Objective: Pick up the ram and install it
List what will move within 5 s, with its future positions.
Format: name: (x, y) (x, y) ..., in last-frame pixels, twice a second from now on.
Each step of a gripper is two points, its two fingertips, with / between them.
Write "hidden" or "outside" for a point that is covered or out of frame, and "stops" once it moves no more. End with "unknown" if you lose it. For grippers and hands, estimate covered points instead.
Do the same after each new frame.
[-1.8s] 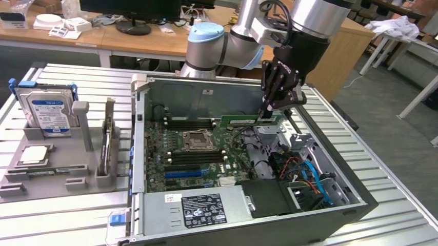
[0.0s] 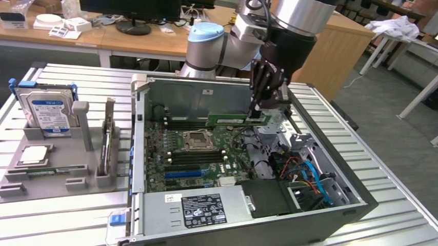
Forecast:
green RAM stick: (238, 120) (235, 119) (232, 119) (229, 119) (228, 119) (226, 117) (225, 115) (224, 113) (222, 111) (221, 110) (219, 108)
black robot gripper: (253, 118)/(252, 115) (250, 118)/(249, 115) (247, 118)/(246, 115) (245, 118)/(243, 115) (243, 117)/(242, 114) (241, 116)/(241, 113) (240, 114)/(239, 111) (238, 112)/(237, 109) (236, 110)/(235, 107) (235, 108)/(234, 106) (234, 106)/(233, 104)

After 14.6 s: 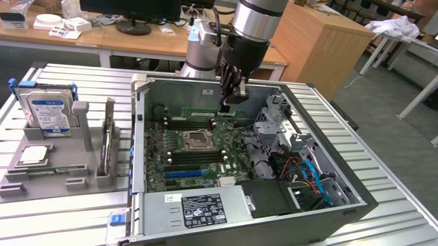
green RAM stick: (211, 113) (209, 114) (207, 114) (205, 114) (204, 114) (204, 116) (204, 118) stops
black robot gripper: (224, 113)/(223, 110) (222, 113)/(222, 110) (220, 113)/(220, 111) (218, 113)/(218, 111) (218, 113)/(217, 111) (218, 115)/(217, 113) (217, 117)/(217, 114) stops

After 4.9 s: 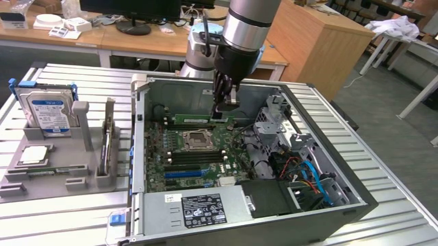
green RAM stick: (203, 120) (204, 120) (204, 120) (205, 120) (205, 120) (205, 121) (204, 123) (204, 125) (203, 127) stops
black robot gripper: (216, 119)/(216, 116) (217, 119)/(216, 116) (217, 119)/(217, 116) (218, 119)/(217, 117) (218, 120)/(218, 117) (218, 120)/(218, 117) (218, 122)/(217, 119) (217, 124)/(216, 121) (216, 126)/(215, 123) stops

